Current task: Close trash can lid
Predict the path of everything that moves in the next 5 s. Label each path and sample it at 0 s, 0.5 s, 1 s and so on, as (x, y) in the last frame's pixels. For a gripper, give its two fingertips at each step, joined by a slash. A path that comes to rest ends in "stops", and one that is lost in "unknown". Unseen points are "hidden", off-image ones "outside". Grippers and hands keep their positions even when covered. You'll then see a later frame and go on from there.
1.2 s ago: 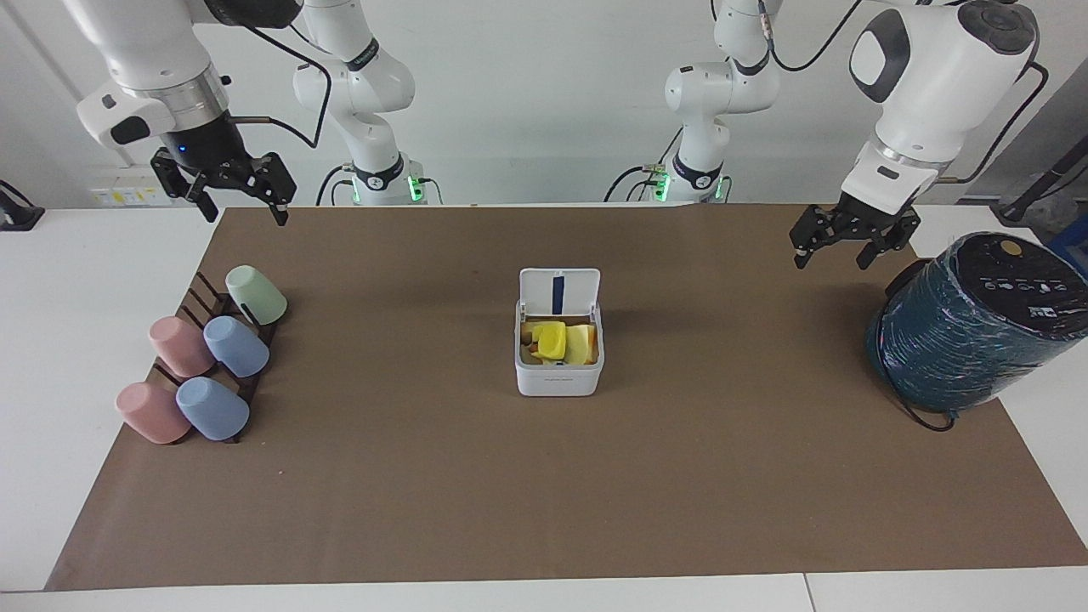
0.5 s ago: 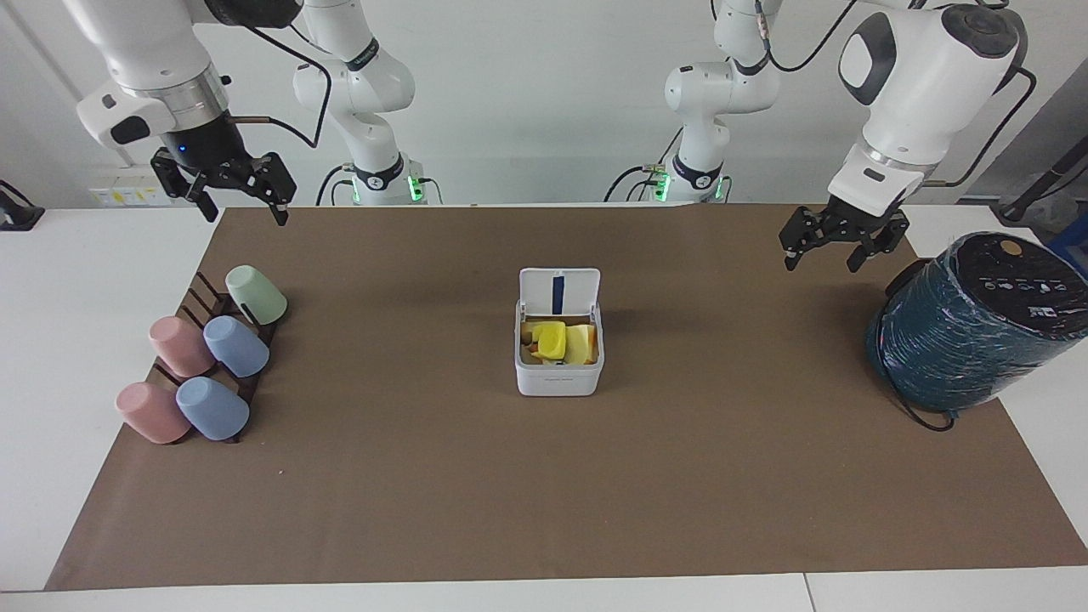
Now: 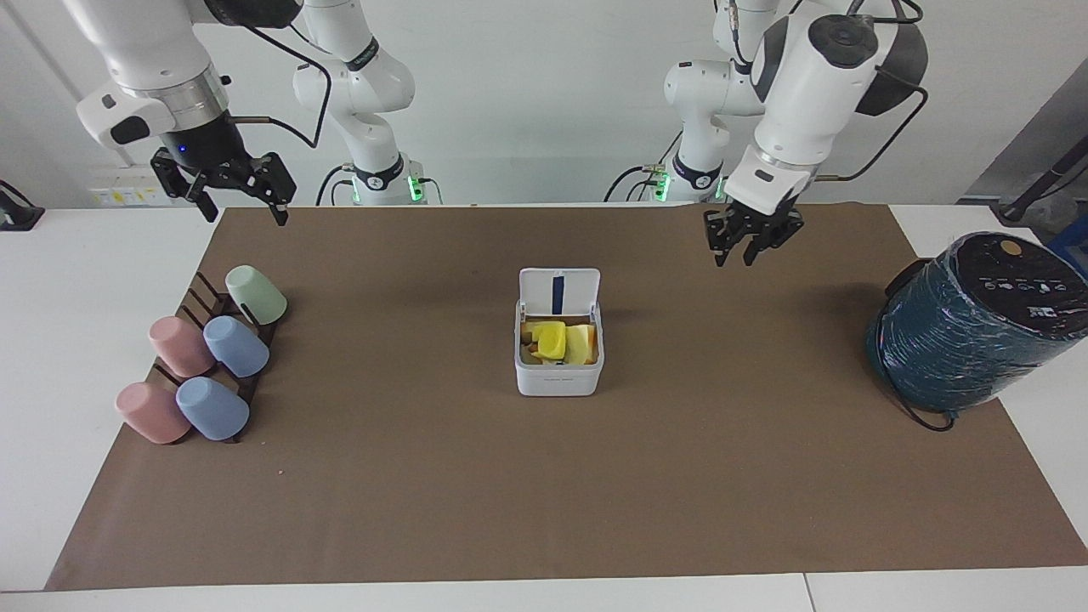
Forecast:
white trash can lid: (559, 292) (559, 292) (559, 292) (559, 298) (558, 306) (558, 315) (558, 328) stops
robot's left gripper: (724, 262)/(753, 261) (649, 243)/(651, 243) (580, 229)/(581, 229) (553, 257)/(553, 257) (559, 300)/(559, 300) (563, 323)/(563, 323) (559, 345)/(559, 345) (561, 353)/(562, 353) (562, 354)/(562, 354) (640, 357)/(640, 357) (752, 339)/(755, 339)

